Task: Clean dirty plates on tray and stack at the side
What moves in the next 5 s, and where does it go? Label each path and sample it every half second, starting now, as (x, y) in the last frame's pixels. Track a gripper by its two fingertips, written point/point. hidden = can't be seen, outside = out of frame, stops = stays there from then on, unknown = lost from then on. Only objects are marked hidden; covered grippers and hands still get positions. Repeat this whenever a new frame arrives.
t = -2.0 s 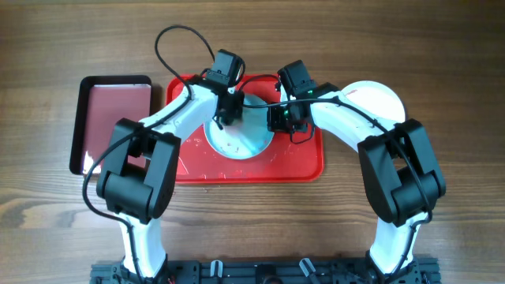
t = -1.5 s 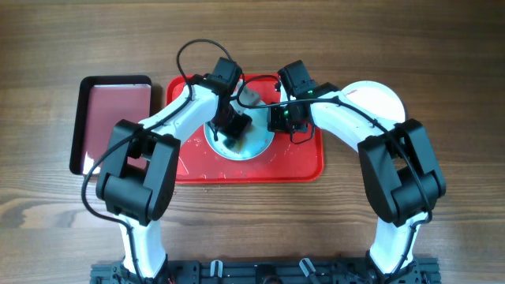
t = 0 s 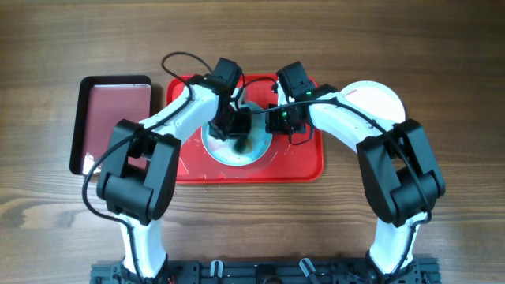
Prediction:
light blue plate: (237, 133) (237, 132) (237, 132) (237, 133) (237, 133) (238, 130) (242, 131) (264, 112) (286, 94) (288, 91) (271, 102)
green and yellow sponge: (242, 144) (239, 128) (231, 135) (250, 131) (241, 145) (228, 107) (175, 93) (188, 101) (201, 110) (197, 115) (172, 120)
robot's left gripper: (246, 135)/(246, 135) (232, 109)/(232, 109) (252, 141)/(253, 141) (228, 111)/(228, 111) (261, 141)/(261, 141) (222, 106)/(222, 106) (174, 83)/(174, 83) (205, 102)/(205, 102) (205, 102)/(205, 102) (205, 102)/(205, 102) (183, 108)/(183, 108)
robot's right gripper: (269, 129)/(270, 129) (270, 129)/(270, 129) (270, 129)/(270, 129) (269, 129)/(270, 129) (269, 130)/(269, 130) (269, 128)/(269, 128) (281, 135)/(281, 135) (313, 94)/(313, 94) (310, 87)/(310, 87) (308, 87)/(309, 87) (293, 99)/(293, 99)

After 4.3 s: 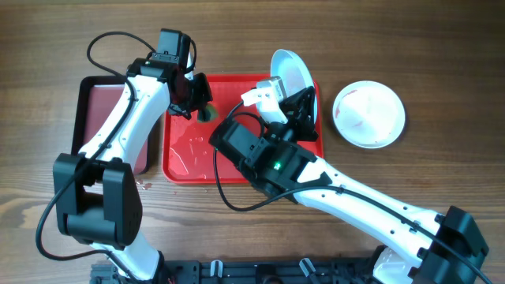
light blue plate: (294, 86) (278, 97) (267, 105) (285, 99) (320, 90) (339, 99) (358, 108) (369, 114) stops
green and yellow sponge: (207, 113) (182, 118) (149, 129) (120, 139) (119, 133) stops
robot's left gripper: (205, 102)/(205, 102) (204, 102)/(204, 102) (134, 117)/(134, 117) (107, 131)/(144, 123) (172, 94)/(208, 91) (199, 88)/(234, 89) (133, 88)/(172, 78) (115, 91)/(153, 77) stops
robot's right gripper: (309, 86)/(310, 86) (303, 90)/(303, 90) (288, 104)/(288, 104) (294, 103)/(294, 103) (394, 93)/(394, 93) (408, 126)/(409, 127) (395, 85)/(424, 100) (418, 109)/(469, 127) (376, 132)/(424, 129) (348, 149)/(389, 140) (348, 149)/(389, 140)

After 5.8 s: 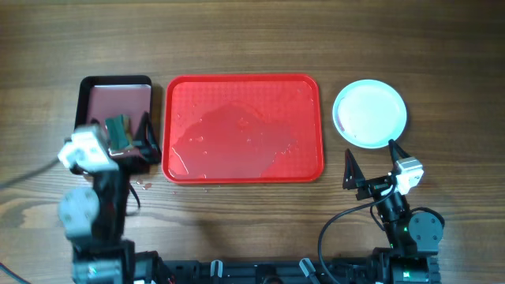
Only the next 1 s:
robot's left gripper: (99, 117)/(145, 112) (123, 147)/(164, 145) (127, 152)/(167, 149)

